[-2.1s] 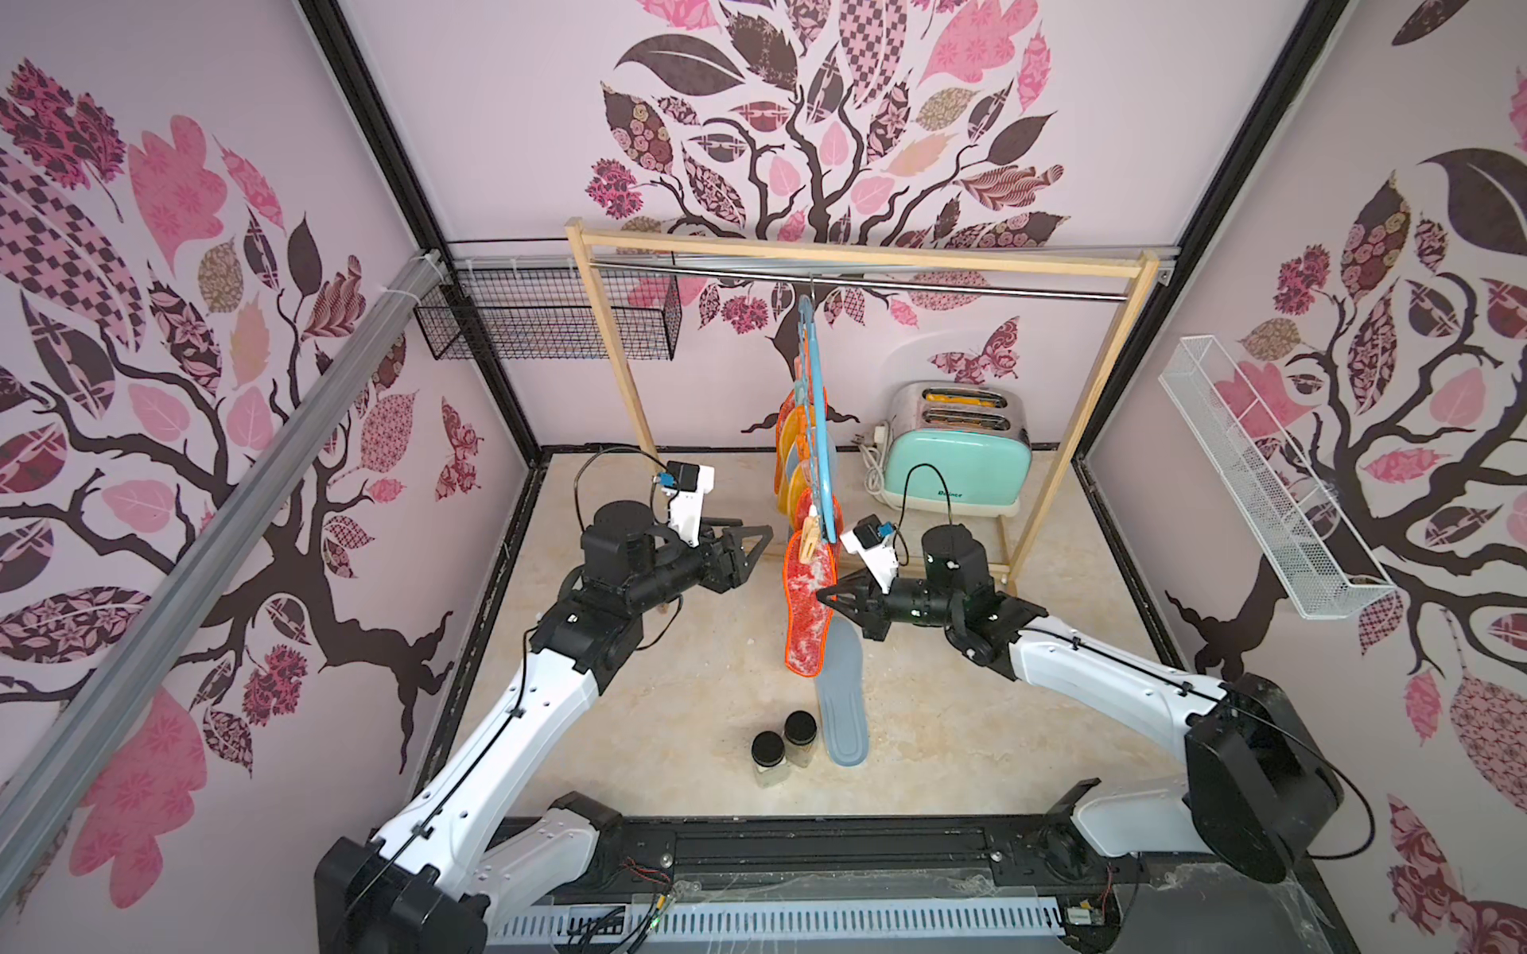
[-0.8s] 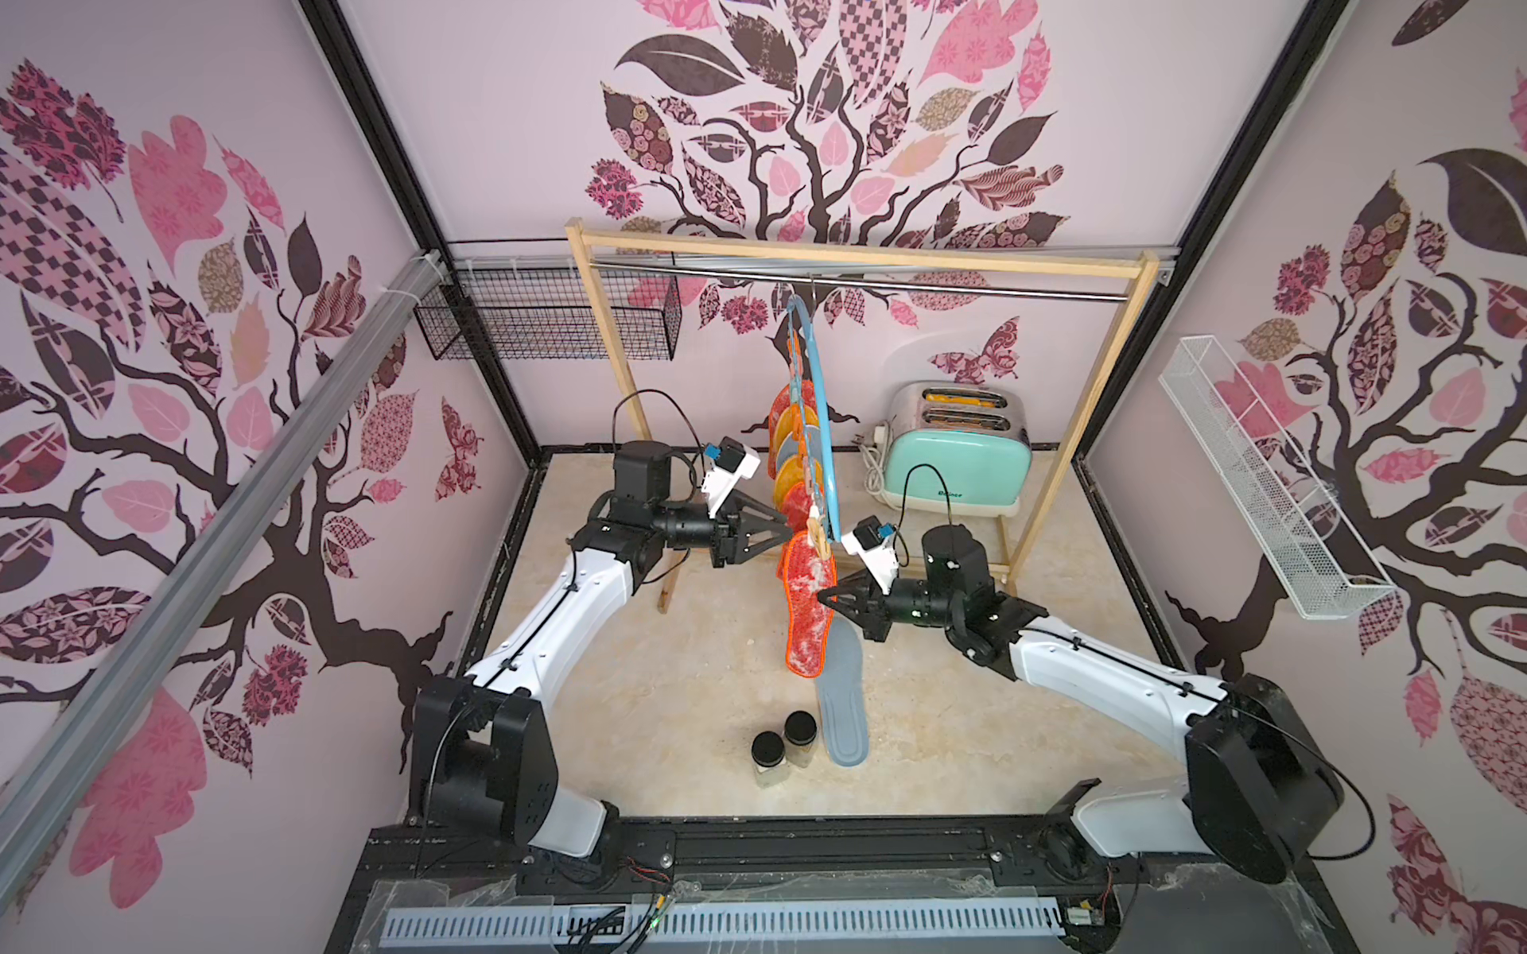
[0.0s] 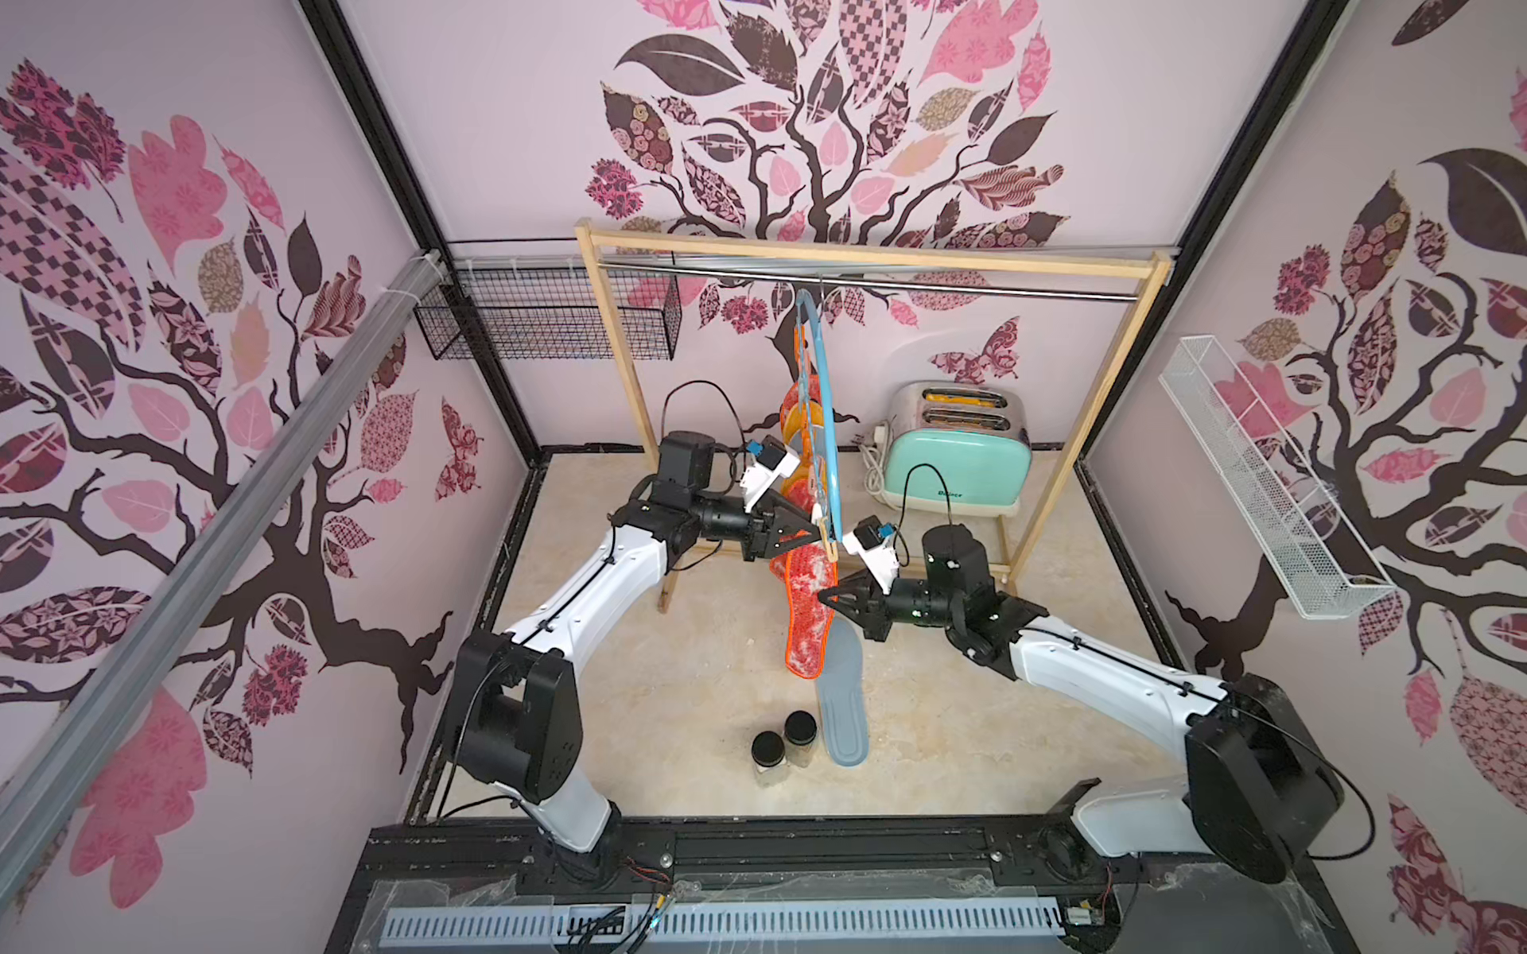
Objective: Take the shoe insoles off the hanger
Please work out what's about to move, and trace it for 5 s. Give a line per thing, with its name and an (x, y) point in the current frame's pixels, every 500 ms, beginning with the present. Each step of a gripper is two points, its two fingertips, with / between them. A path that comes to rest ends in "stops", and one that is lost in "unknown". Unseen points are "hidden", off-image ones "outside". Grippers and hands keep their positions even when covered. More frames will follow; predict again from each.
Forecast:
red insole with grey underside: (809, 603) (810, 604) (812, 607) (822, 612) (869, 616) (920, 650) (923, 694) (923, 694) (914, 690) (891, 682) (878, 677)
robot's right gripper: (818, 597)/(819, 595) (818, 598)/(819, 596) (820, 604)/(821, 602) (824, 605)/(826, 603) (874, 607)/(876, 605) (931, 628)/(939, 627) (918, 659)/(923, 658) (907, 667)/(933, 665) (909, 681)/(932, 681) (884, 662)/(898, 667) (895, 646)/(913, 649)

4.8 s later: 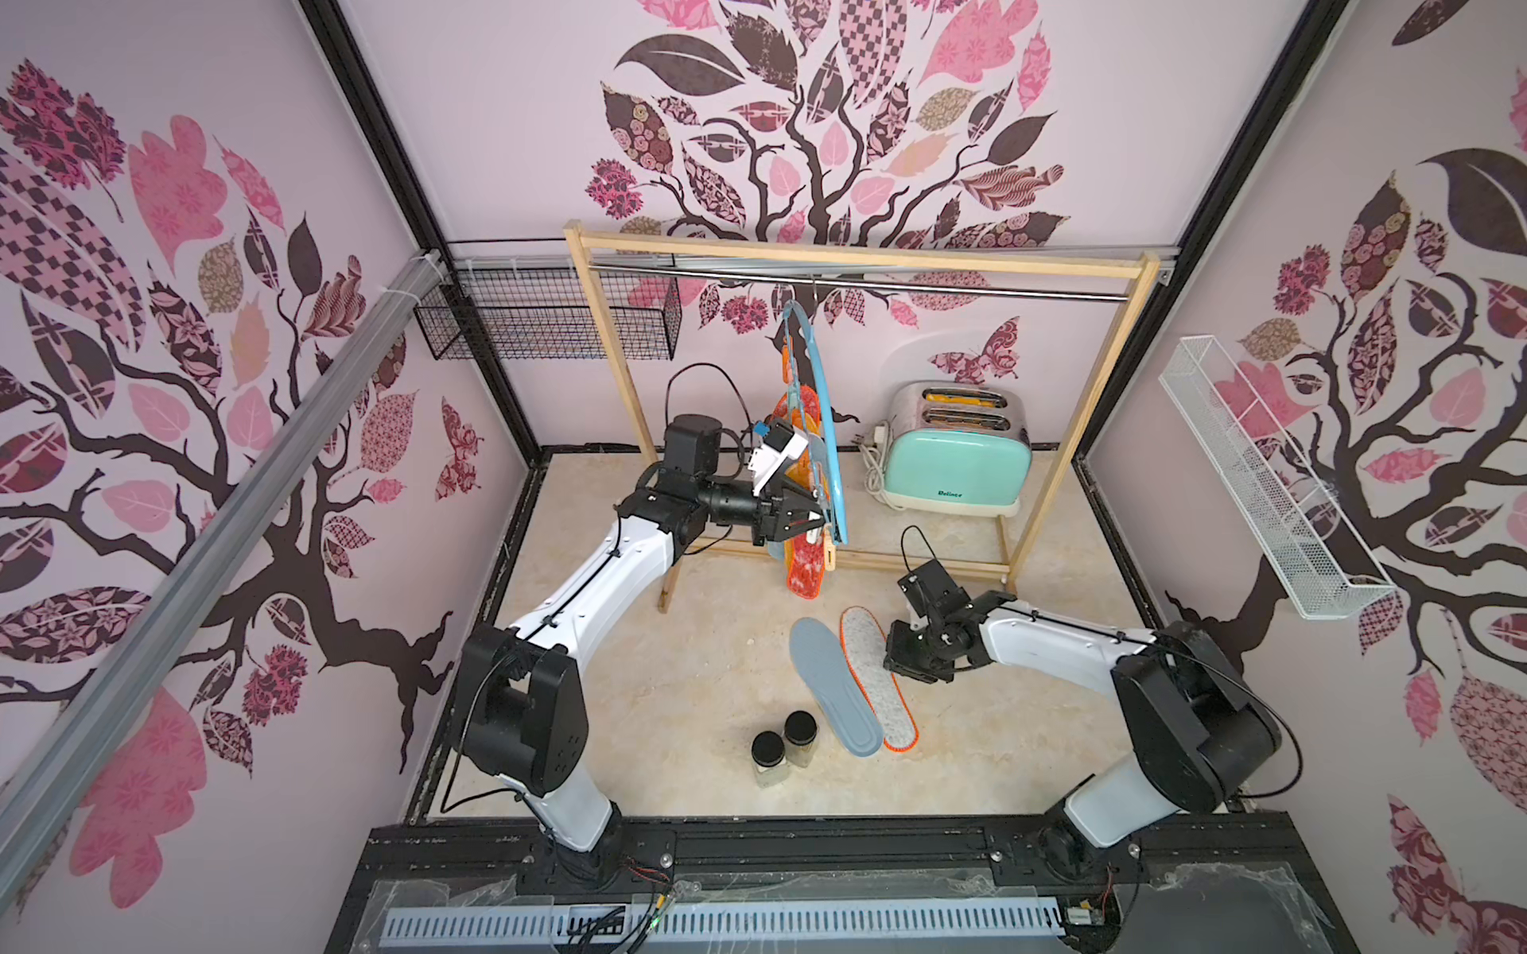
robot's left gripper: (830, 508)/(833, 516) (829, 508)/(832, 516) (827, 507)/(831, 515) (820, 502)/(831, 521) (772, 537)/(797, 553) (685, 575)/(722, 579) (644, 624)/(688, 630) (643, 628)/(686, 636) (651, 630)/(694, 639) stops
robot's right gripper: (885, 663)/(901, 668) (915, 629)/(934, 628) (919, 649)/(936, 646) (915, 651)/(933, 648) (915, 647)/(933, 645) (917, 647)/(934, 644) (918, 647)/(936, 644) (904, 641)/(921, 635) (840, 551)/(857, 539) (803, 515)/(819, 502) (789, 523)/(799, 514)

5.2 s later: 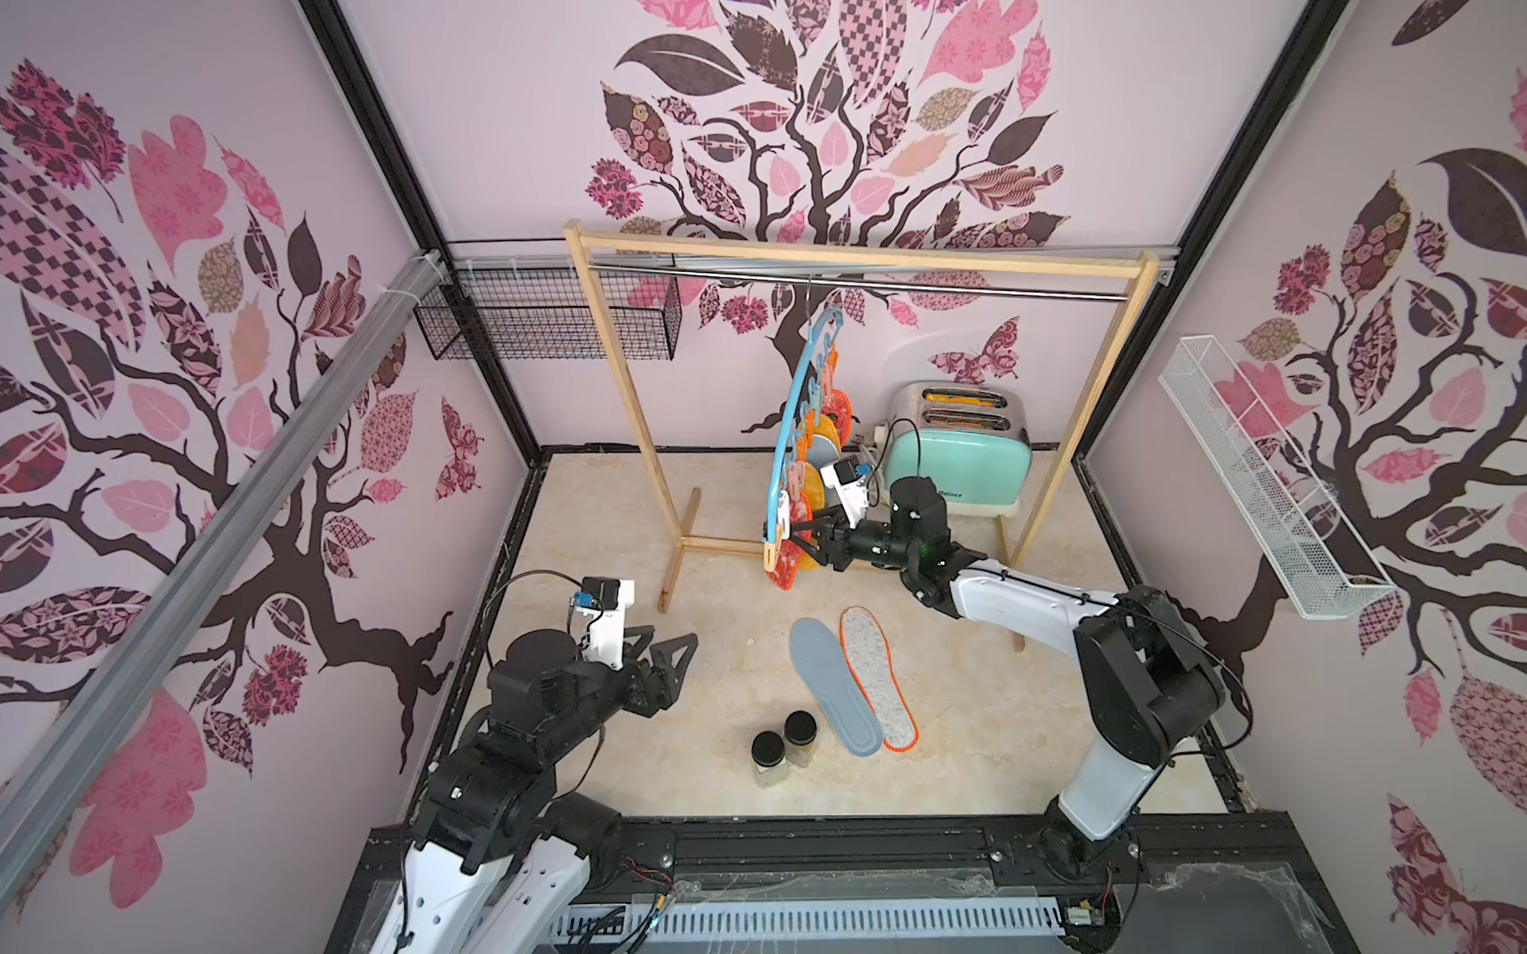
red patterned insole: (787, 539) (783, 539) (778, 552) (781, 552) (783, 557) (784, 562) (787, 565) (787, 565) (788, 566) (792, 570) (828, 583)
robot's left gripper: (657, 631)/(698, 641) (658, 631)/(699, 641) (658, 631)/(699, 641) (660, 630)/(701, 640) (705, 571)/(737, 569) (749, 493)/(770, 500) (790, 480)/(799, 493) (812, 480)/(817, 495) stops
robot's right gripper: (784, 531)/(794, 522) (777, 532)/(785, 525) (781, 536)/(784, 534) (785, 531)/(787, 529) (788, 536)/(790, 535) (790, 542)/(791, 540) (790, 548)/(792, 546) (789, 548)/(791, 546) (790, 551)/(792, 548) (792, 556)/(794, 554) (826, 571)/(828, 570)

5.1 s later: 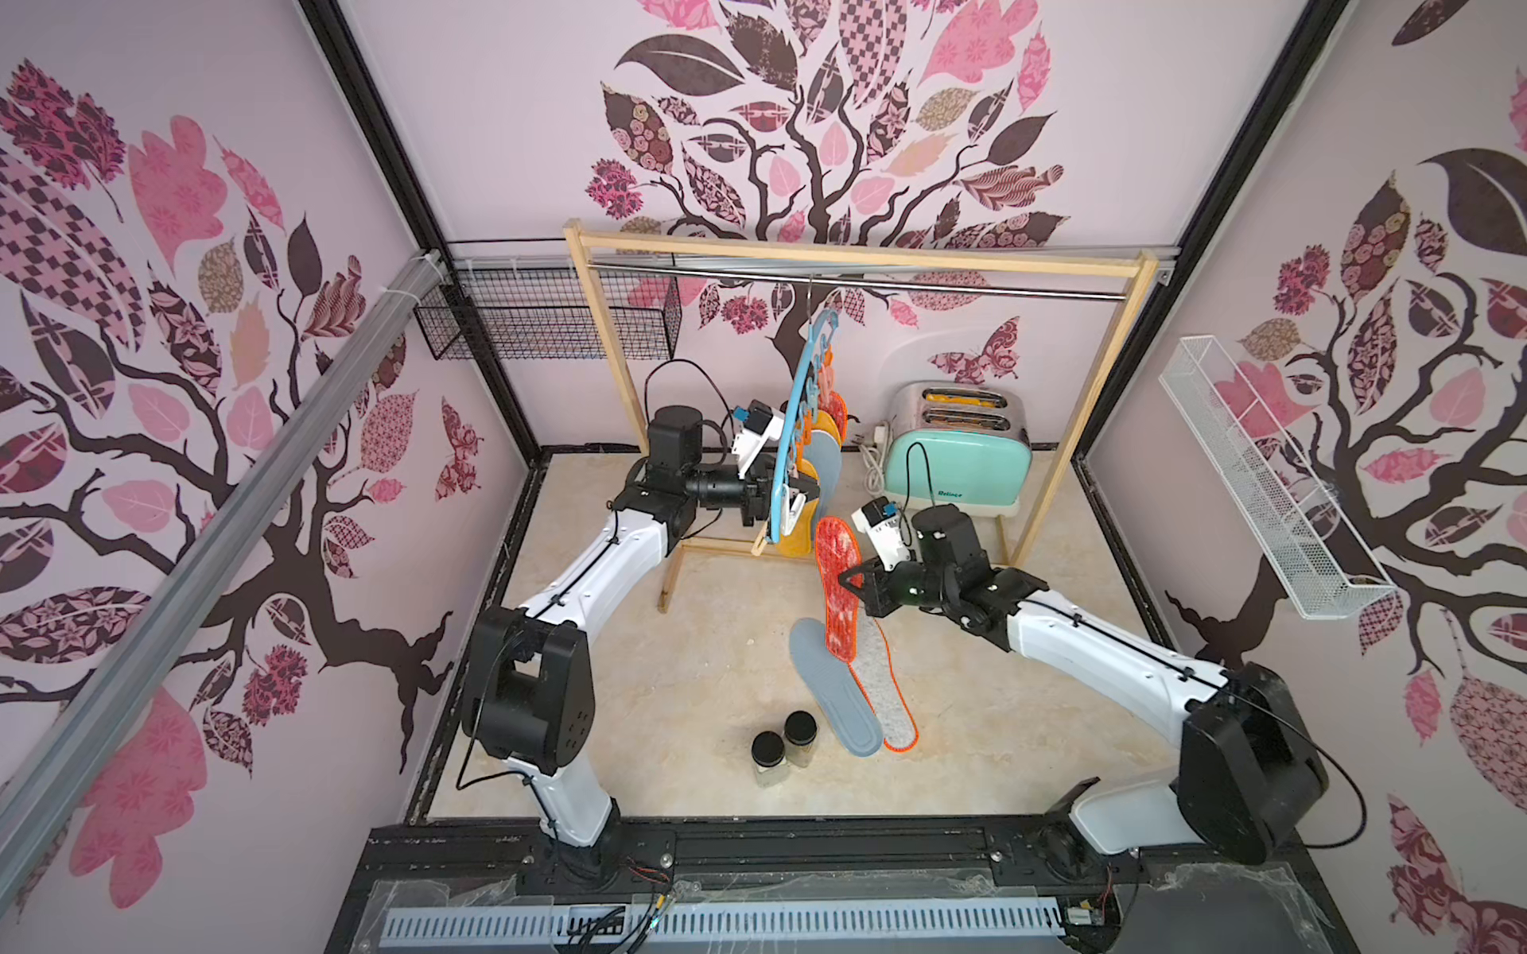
red patterned insole: (837, 587) (901, 622) (940, 668) (926, 676) stops
robot's left gripper: (815, 482)/(817, 490) (815, 483)/(818, 491) (814, 484)/(817, 492) (814, 484)/(817, 492) (814, 485)/(817, 493) (813, 486)/(816, 494) (813, 486)/(816, 494) (812, 487)/(815, 495) (806, 482)/(815, 501) (785, 502)/(804, 526) (743, 553)/(773, 563)
robot's right gripper: (840, 578)/(842, 577) (927, 602)/(930, 602) (937, 648)/(941, 648) (924, 660)/(929, 661) (917, 657)/(938, 659) (931, 639)/(954, 640) (925, 629)/(943, 628) (917, 661)/(932, 658) stops

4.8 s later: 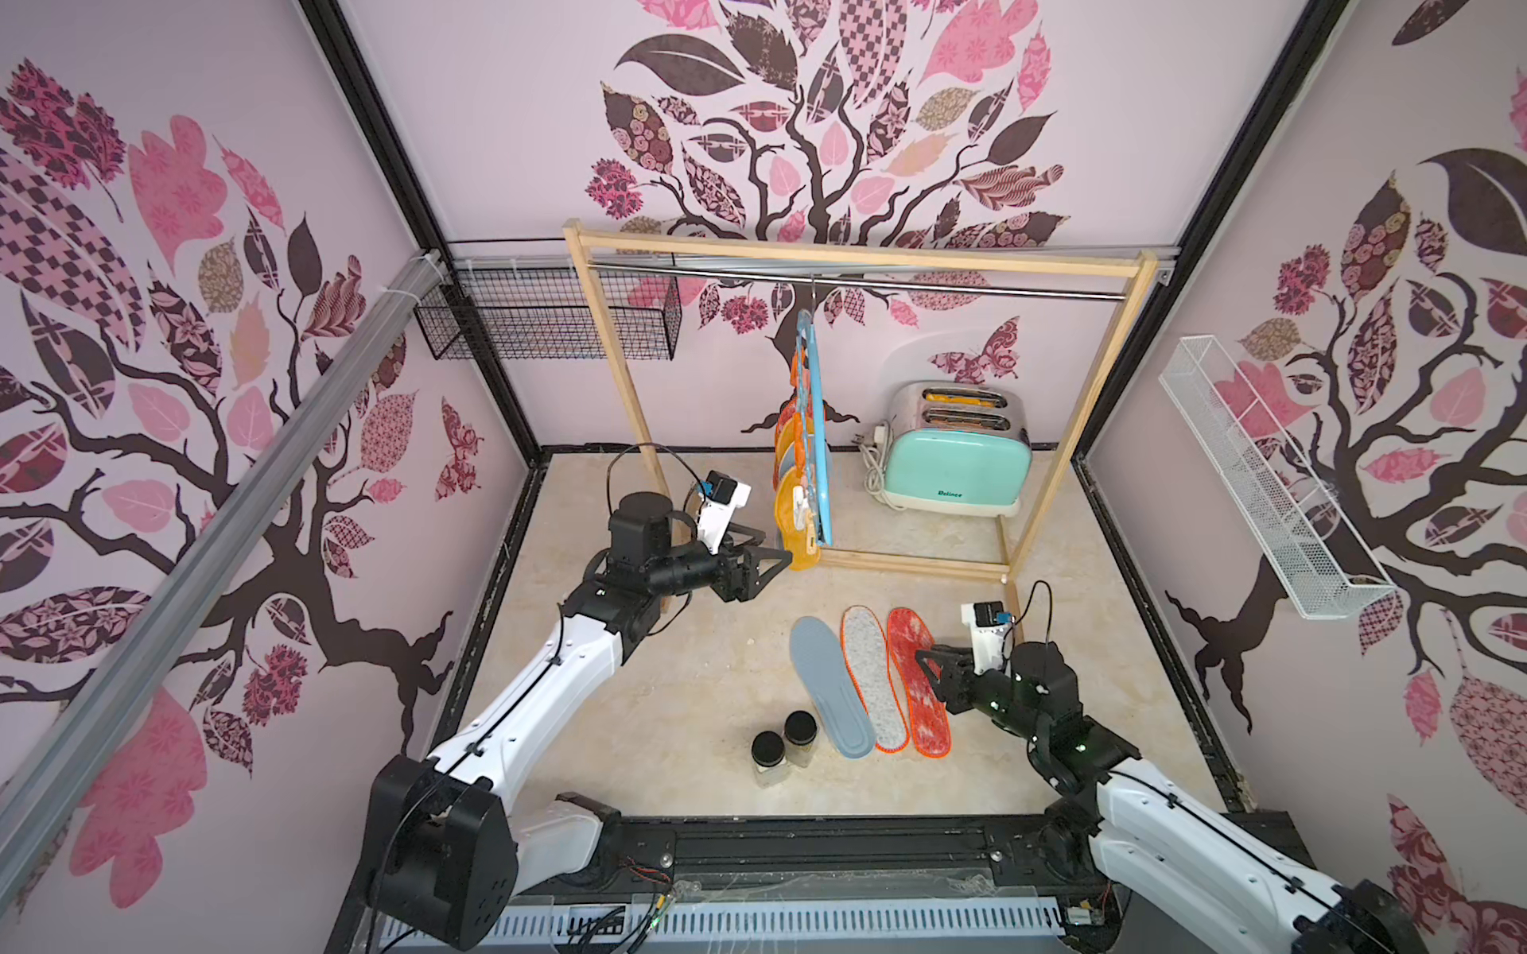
yellow insole: (797, 513) (819, 517) (820, 513) (820, 512) (823, 515) (816, 506) (818, 513) (816, 520) (814, 528) (817, 537) (821, 544)
robot's left gripper: (764, 536)/(790, 556) (705, 573)/(738, 579) (645, 627)/(687, 640) (649, 633)/(689, 648) (656, 637)/(695, 653) (662, 637)/(701, 653) (666, 637)/(704, 653) (668, 636)/(706, 652) (668, 637)/(706, 652) (699, 583)/(734, 587) (758, 479)/(785, 487)
robot's right gripper: (915, 655)/(930, 652) (915, 653)/(930, 650) (912, 651)/(927, 646) (863, 577)/(881, 566) (828, 530)/(846, 516) (815, 519)/(826, 502) (809, 523)/(816, 506) (810, 522)/(812, 517) (812, 527)/(812, 526) (815, 534)/(815, 533) (819, 538)/(819, 537)

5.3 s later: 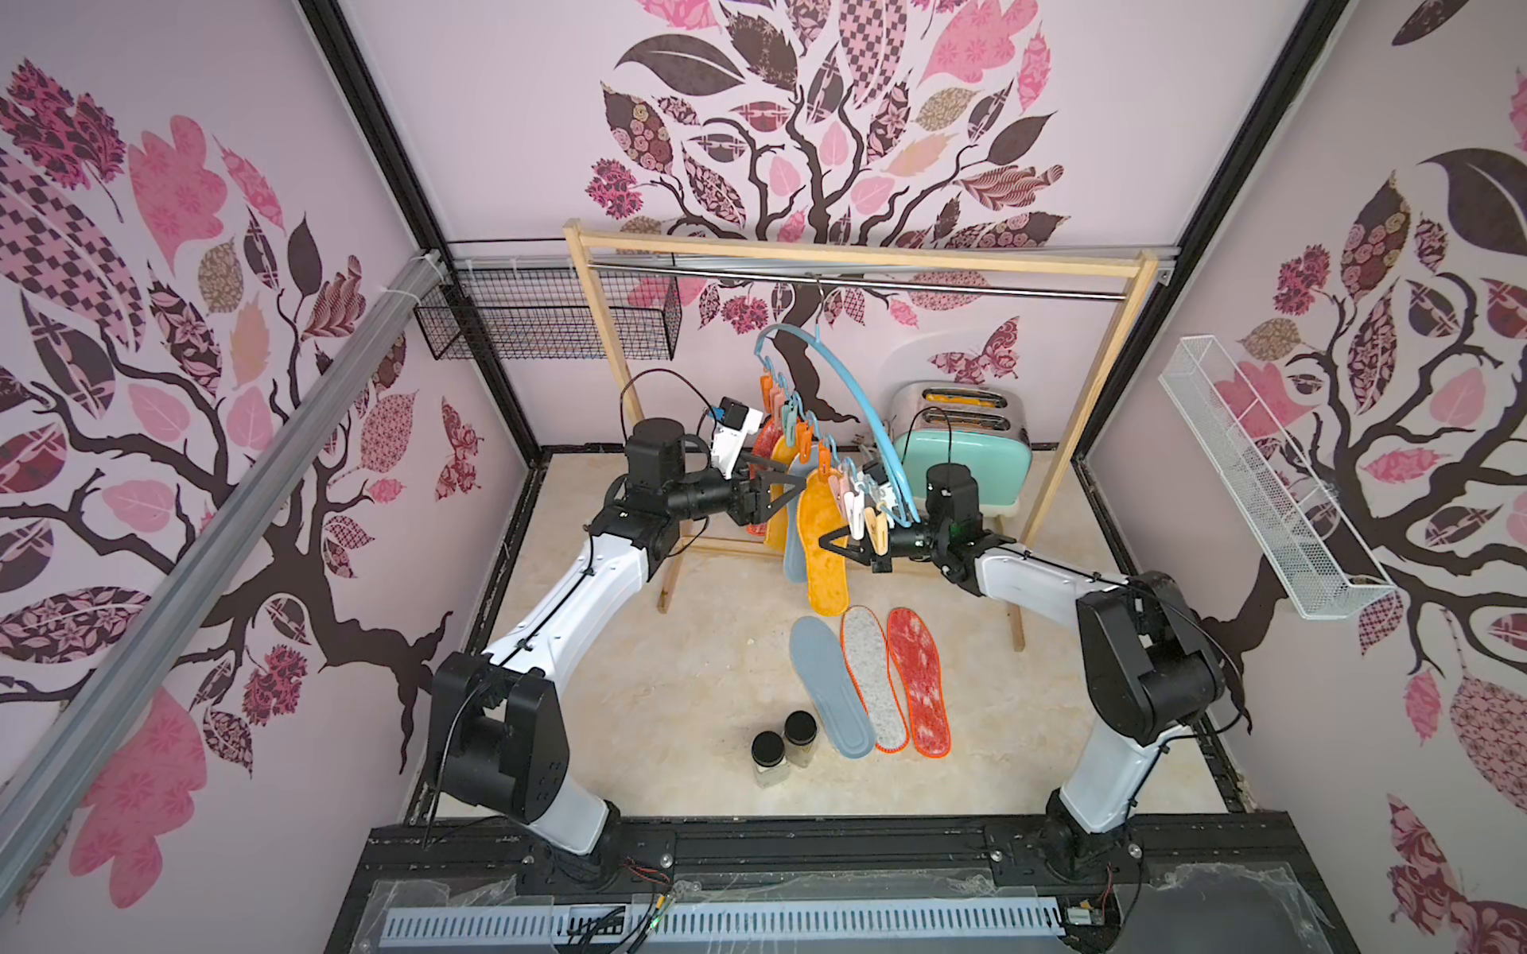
yellow insole: (823, 549) (825, 551) (825, 552) (825, 553) (828, 558) (845, 577) (923, 611) (946, 641) (964, 666) stops
robot's left gripper: (785, 467)/(804, 482) (812, 463)/(828, 481) (826, 453)/(834, 466) (832, 456)/(835, 461) (831, 457)/(834, 462) stops
robot's right gripper: (820, 542)/(820, 541) (821, 547)/(821, 546) (822, 549)/(822, 549) (822, 552)/(823, 551) (825, 556)/(825, 555) (843, 574)/(843, 573) (921, 604)/(923, 604) (969, 647)/(972, 647) (960, 660)/(962, 661) (952, 666)/(960, 667) (952, 668)/(972, 670)

